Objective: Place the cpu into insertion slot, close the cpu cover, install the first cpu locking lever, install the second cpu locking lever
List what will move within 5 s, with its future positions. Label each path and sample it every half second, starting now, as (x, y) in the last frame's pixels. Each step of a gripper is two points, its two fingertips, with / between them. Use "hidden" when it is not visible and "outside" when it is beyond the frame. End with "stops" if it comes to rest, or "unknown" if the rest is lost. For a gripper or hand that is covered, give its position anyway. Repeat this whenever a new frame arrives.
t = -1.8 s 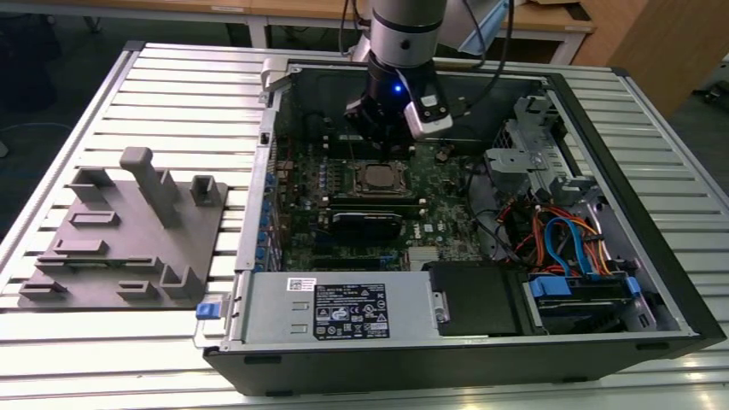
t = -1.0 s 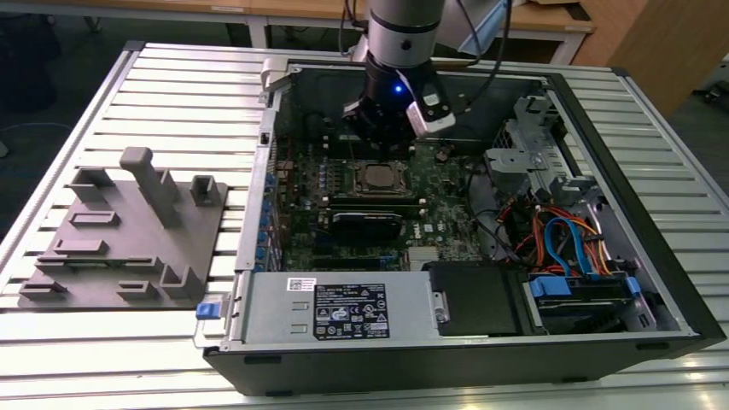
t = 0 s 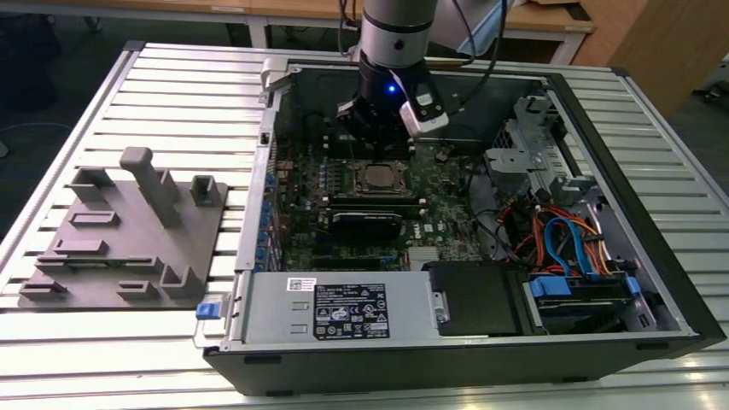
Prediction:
gripper: (375, 166)/(375, 166) (375, 166)/(375, 166) (375, 166)/(375, 166) (367, 166)/(366, 166) (355, 166)/(355, 166) (346, 166)/(346, 166) (344, 162)/(343, 162) (342, 158)/(342, 158) (340, 155)/(340, 155) (340, 152)/(340, 152) (339, 148)/(339, 148)

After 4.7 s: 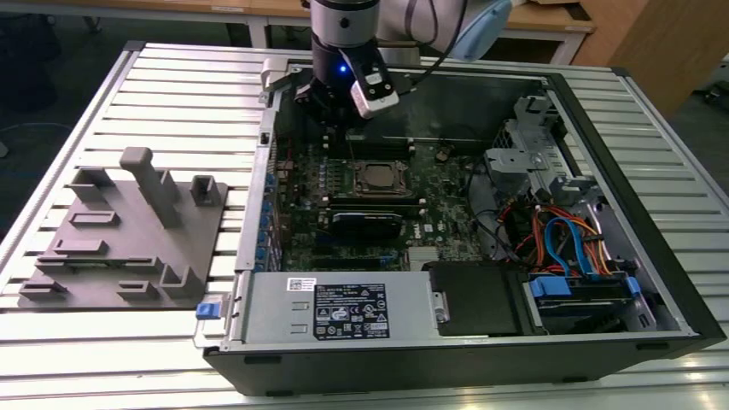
metal cpu locking lever: (351, 148) (351, 148) (352, 147) (354, 147) (357, 147) (367, 150) (374, 151) stops
gripper: (340, 151)/(339, 151) (339, 147)/(339, 147) (340, 147)/(340, 147) (346, 147)/(345, 147) (351, 147)/(350, 147) stops

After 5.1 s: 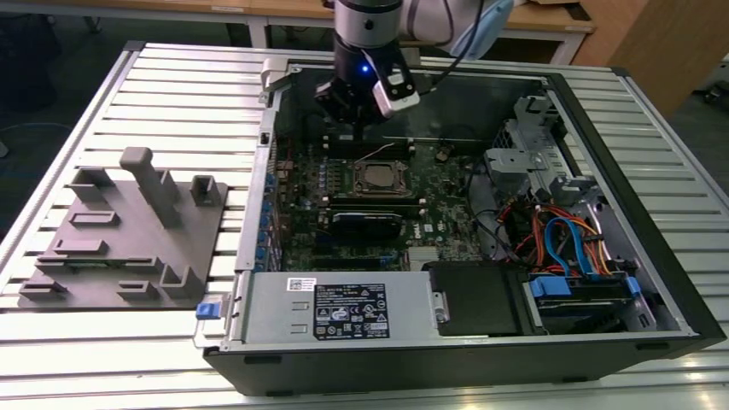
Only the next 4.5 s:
gripper: (356, 147)/(356, 147) (359, 148)/(359, 148) (363, 150)/(363, 150) (369, 151)/(369, 151) (371, 152)/(371, 152) (371, 152)/(371, 152) (372, 153)/(371, 153) stops

